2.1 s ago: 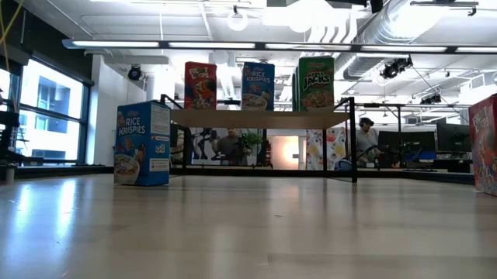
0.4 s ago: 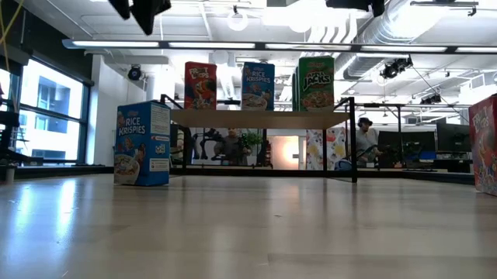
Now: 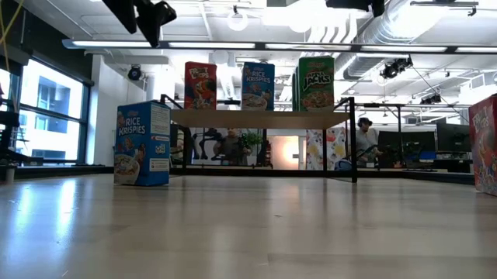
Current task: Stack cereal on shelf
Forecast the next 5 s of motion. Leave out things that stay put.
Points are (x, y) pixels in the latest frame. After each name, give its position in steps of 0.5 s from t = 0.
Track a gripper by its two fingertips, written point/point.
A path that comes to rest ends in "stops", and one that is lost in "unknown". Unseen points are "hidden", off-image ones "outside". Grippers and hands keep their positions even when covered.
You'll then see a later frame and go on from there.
robot's left gripper: (155, 47)/(135, 34) (166, 52)/(149, 40) (173, 65)/(158, 53) (161, 69)/(147, 60) (165, 78)/(146, 68) (160, 91)/(139, 81) (161, 105)/(140, 96) (163, 111)/(142, 104) (166, 111)/(147, 105) (159, 121)/(138, 114) (155, 120)/(140, 114)
robot's right gripper: outside/(325, 4) outside/(326, 9) outside/(328, 13) stops

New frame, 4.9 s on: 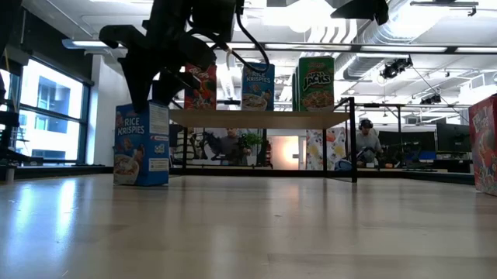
blue Rice Krispies box: (141, 143) (142, 130) (179, 80) (213, 46) (235, 46) (242, 68) (242, 100) (241, 128) (241, 134) (241, 138) (241, 142)
robot's left gripper: (156, 120)/(140, 114) (151, 109)/(138, 103) (184, 60)/(175, 53) (210, 27)/(204, 19) (231, 25)/(227, 20) (237, 45)/(234, 40) (241, 78)/(238, 73) (243, 106)/(240, 101) (244, 110)/(241, 106) (250, 109)/(247, 105) (250, 109)/(247, 104)
robot's right gripper: outside/(329, 16) outside/(329, 16) outside/(329, 16) outside/(325, 14) outside/(313, 2) outside/(313, 4) outside/(318, 20) (315, 8)/(322, 28) stops

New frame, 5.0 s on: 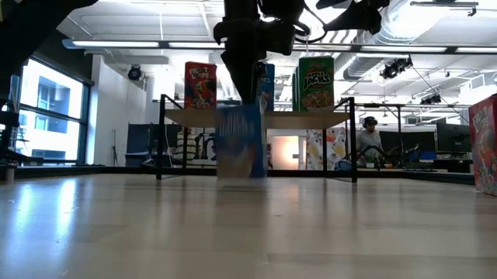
robot's left gripper: (250, 109)/(247, 104) (245, 109)/(240, 103) (233, 88)/(230, 81) (222, 42)/(221, 31) (203, 1)/outside outside outside outside (142, 15)/outside (136, 21)/(133, 3) (136, 21)/(132, 3)
robot's right gripper: (316, 9)/(322, 29) (316, 8)/(322, 29) outside/(318, 20) outside outside outside outside/(269, 15) (249, 32)/(257, 49) (245, 71)/(254, 83) (247, 104)/(255, 111) (249, 118)/(256, 122)

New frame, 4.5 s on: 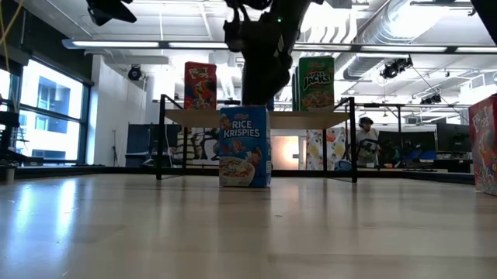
blue Rice Krispies box: (245, 146) (243, 139) (241, 132) (238, 111) (242, 73) (254, 74) (258, 78) stops
robot's right gripper: (247, 104)/(255, 111) (249, 118)/(256, 122) (250, 119)/(255, 121) (246, 86)/(249, 91) (252, 46)/(252, 52) (263, 54)/(261, 58) (268, 61)/(266, 63) (271, 64)/(269, 66) (264, 61)/(263, 63) stops

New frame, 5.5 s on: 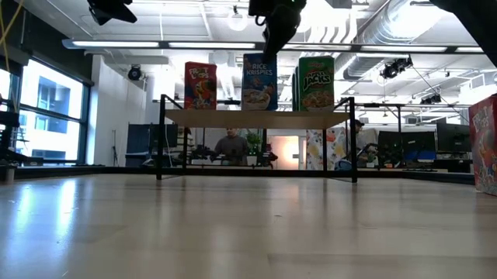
robot's right gripper: (265, 62)/(264, 64) (265, 62)/(263, 64) (264, 51)/(262, 54) (276, 27)/(277, 34) (299, 3)/(301, 15) outside outside outside (434, 30)/(461, 39) (473, 64)/outside (475, 70)/outside

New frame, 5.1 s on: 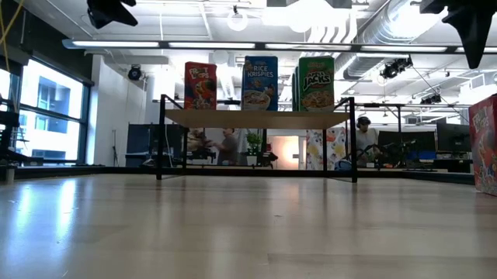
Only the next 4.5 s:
red Froot Loops box: (494, 146) (494, 146) (493, 146) (491, 146) (487, 145) (483, 145) (483, 145) (476, 139) (464, 128) (452, 117)
robot's left gripper: (137, 24)/(135, 6) (141, 32)/(140, 15) (141, 32)/(140, 15) (141, 32)/(140, 15) (141, 32)/(140, 15) (141, 32)/(140, 15) (142, 33)/(142, 18) stops
robot's right gripper: (474, 70)/outside (485, 80)/outside (480, 93)/outside (483, 104)/outside (481, 103)/outside (479, 100)/outside (469, 96)/outside (465, 115)/outside (478, 122)/outside (448, 97)/(469, 97)

